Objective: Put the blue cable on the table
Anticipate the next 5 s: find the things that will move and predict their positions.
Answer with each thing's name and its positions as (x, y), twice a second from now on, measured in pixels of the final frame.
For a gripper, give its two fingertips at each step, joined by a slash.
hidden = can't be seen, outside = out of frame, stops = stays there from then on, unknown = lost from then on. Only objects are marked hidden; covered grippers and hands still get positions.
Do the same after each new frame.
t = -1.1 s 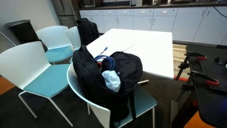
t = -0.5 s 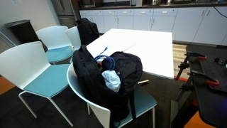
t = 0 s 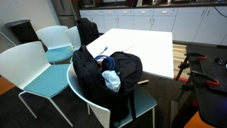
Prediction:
blue cable: (105, 61) (105, 61) (105, 61) (105, 61) (105, 61) (105, 61) (105, 62) (106, 63) (112, 56) (120, 45) (136, 34)
gripper: (132, 7)/(128, 7) (121, 23)/(116, 27) (118, 32)/(113, 37) (115, 44)/(113, 52) (110, 52)/(108, 60) (106, 55)/(104, 62) (104, 60)/(104, 62) (104, 63)/(104, 63) (111, 51)/(110, 51) (127, 28)/(126, 29) (151, 13)/(150, 13)

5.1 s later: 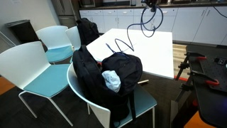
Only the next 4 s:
blue cable: (138, 33) (164, 28) (161, 28) (157, 33) (152, 42) (151, 49) (150, 48) (147, 48) (146, 48)
gripper: (154, 11)/(153, 11) outside outside (164, 1)/(163, 1) (149, 29)/(149, 29) (151, 42)/(146, 44) (154, 30)/(143, 36) (162, 11)/(150, 18) (163, 4)/(153, 11)

